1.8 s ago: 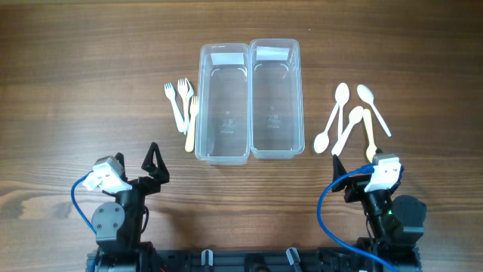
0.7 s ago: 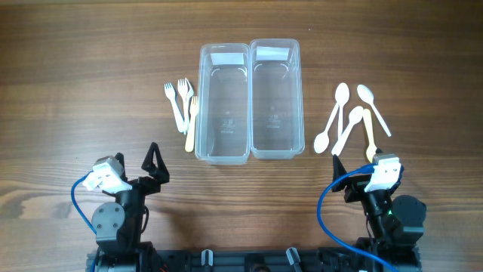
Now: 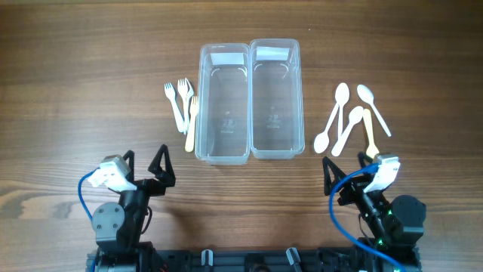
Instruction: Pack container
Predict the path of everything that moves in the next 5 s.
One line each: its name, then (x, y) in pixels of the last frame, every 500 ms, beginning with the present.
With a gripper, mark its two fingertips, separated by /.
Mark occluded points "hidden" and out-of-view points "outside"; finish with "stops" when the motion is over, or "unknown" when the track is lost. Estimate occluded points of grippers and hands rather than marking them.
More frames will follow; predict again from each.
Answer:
white spoon with wide handle: (348, 130) (348, 130) (348, 130) (348, 130) (348, 130) (349, 131) (350, 132) (321, 113) (287, 97) (264, 114) (263, 115)
robot's left gripper: (133, 151)/(164, 146) (130, 144)/(163, 137) (125, 110)/(161, 99) (127, 115)/(162, 103) stops
robot's right gripper: (325, 159)/(355, 154) (335, 143)/(366, 143) (351, 94)/(386, 106) (351, 101)/(372, 112) (350, 121)/(361, 127) (346, 126)/(353, 129) (350, 129)/(352, 129) (349, 91)/(350, 91) (281, 93)/(282, 93) (274, 87)/(299, 88) (347, 84)/(372, 96)

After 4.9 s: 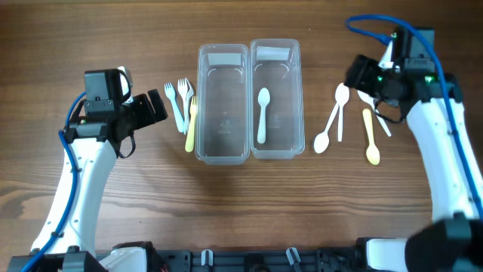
white spoon with thin handle: (341, 110) (344, 111) (347, 112) (349, 113) (350, 113) (340, 108) (311, 97) (283, 85) (281, 109) (281, 113) (281, 113)
white spoon with thin handle: (328, 128) (331, 130) (334, 131) (338, 132) (342, 134) stops
robot's right gripper: (348, 76)/(377, 89) (334, 114)/(350, 119) (339, 119)/(348, 122) (345, 119)/(349, 120) (346, 120)/(348, 120) (348, 121)/(349, 121) (332, 85)/(333, 85) (280, 95)/(281, 95) (284, 84)/(306, 86) (349, 104)/(368, 113) (338, 124)/(353, 129)

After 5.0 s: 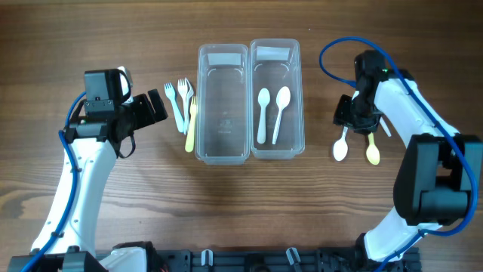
white spoon with thin handle: (344, 134) (342, 127) (339, 120) (317, 121) (293, 123) (285, 124) stops
yellow plastic spoon: (371, 138) (371, 138) (371, 138) (371, 138) (371, 138) (371, 138) (371, 138) (371, 138) (369, 138) (341, 104) (302, 84)
translucent white spoon: (374, 109) (374, 109) (374, 109) hidden hidden (374, 109) (374, 109) (374, 109) (418, 94) (442, 87) (443, 88)
robot's right gripper: (338, 123)/(353, 129) (337, 129)/(348, 133) (339, 120)/(340, 120) (296, 86)/(297, 86) (275, 102)/(293, 100) (384, 66)/(409, 76) (371, 117)/(386, 121) (362, 133)/(377, 137) (368, 139)/(369, 139) (335, 117)/(337, 117) (307, 70)/(309, 70)

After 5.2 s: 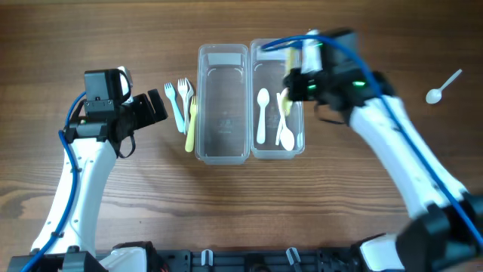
yellow plastic spoon: (289, 82) (272, 113) stops
robot's right gripper: (282, 85)/(284, 85) (278, 78)/(310, 81) (402, 67)/(425, 87) (414, 87)/(432, 107) (437, 83)/(450, 106) (439, 78)/(451, 99) (441, 70)/(454, 89) (447, 65)/(461, 83) (441, 71)/(455, 89) (439, 82)/(450, 95) (443, 99)/(444, 99)

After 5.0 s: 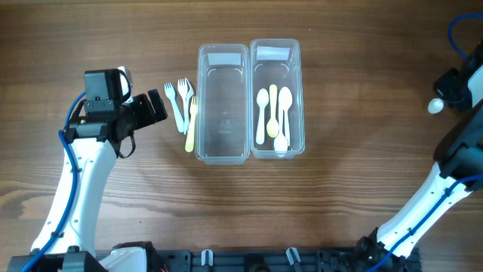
white spoon with wide handle: (261, 116) (261, 116) (261, 116) (261, 116) (261, 116) (260, 116) (260, 116) (260, 116) (269, 115) (278, 114) (278, 114)
white spoon with thin handle: (286, 114) (286, 114) (286, 114) (286, 114) (286, 114) (286, 114) (286, 114) (286, 114) (295, 113) (305, 111) (305, 111)
white spoon with thin handle: (281, 128) (281, 128) (281, 128) (281, 128) (281, 128) (281, 128) (281, 128) (281, 128) (292, 127) (303, 126) (303, 126)
yellow plastic spoon: (272, 113) (272, 113) (272, 113) (272, 113) (273, 112) (273, 112) (273, 112) (273, 112) (283, 111) (292, 110) (292, 110)
translucent white spoon: (445, 94) (388, 69) (309, 71) (279, 106) (267, 126) (267, 128) (267, 128) (267, 128) (277, 128) (287, 128) (287, 128)
clear plastic container: (223, 104) (223, 104) (223, 104) (223, 104) (223, 104) (223, 104) (223, 104) (223, 104) (234, 106) (244, 107) (244, 107)
clear plastic container: (276, 99) (276, 99) (276, 99) (276, 99) (276, 99) (276, 99) (276, 99) (276, 99) (286, 98) (296, 97) (296, 97)
robot's left gripper: (127, 115)/(162, 103) (127, 115)/(162, 103) (126, 115)/(162, 103) (126, 115)/(161, 103) (126, 113)/(161, 101) (144, 123)/(171, 112) (170, 103)/(170, 103) (187, 109)/(187, 109) (215, 114)/(215, 114) (173, 116)/(197, 115) (186, 105)/(199, 104)
robot's right gripper: (443, 99)/(444, 99) (379, 69)/(380, 69) (303, 75)/(303, 75) (266, 111)/(267, 111) (268, 79)/(293, 79) (385, 67)/(419, 84) (383, 72)/(421, 93) (382, 75)/(419, 94) stops

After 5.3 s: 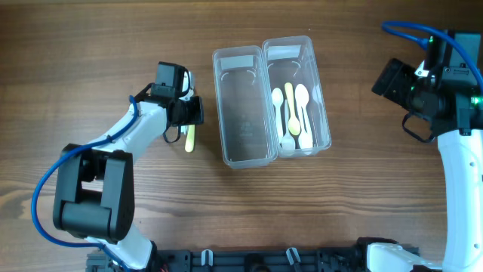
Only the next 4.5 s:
yellow plastic fork: (192, 124) (195, 125) (196, 125) (196, 127) (205, 106) (226, 105) (242, 119) stops
robot's left gripper: (191, 114)/(203, 113) (194, 122)/(206, 121) (197, 122)/(200, 122) (197, 126)/(197, 126) (198, 99)/(198, 99) (245, 92)/(245, 92) (201, 92)/(224, 91) (181, 93)/(194, 92) (184, 98)/(197, 98) (187, 100)/(197, 101)
robot's right gripper: (381, 78)/(417, 96) (382, 79)/(417, 97) (382, 80)/(416, 98) (381, 81)/(412, 97) (378, 81)/(407, 96) stops

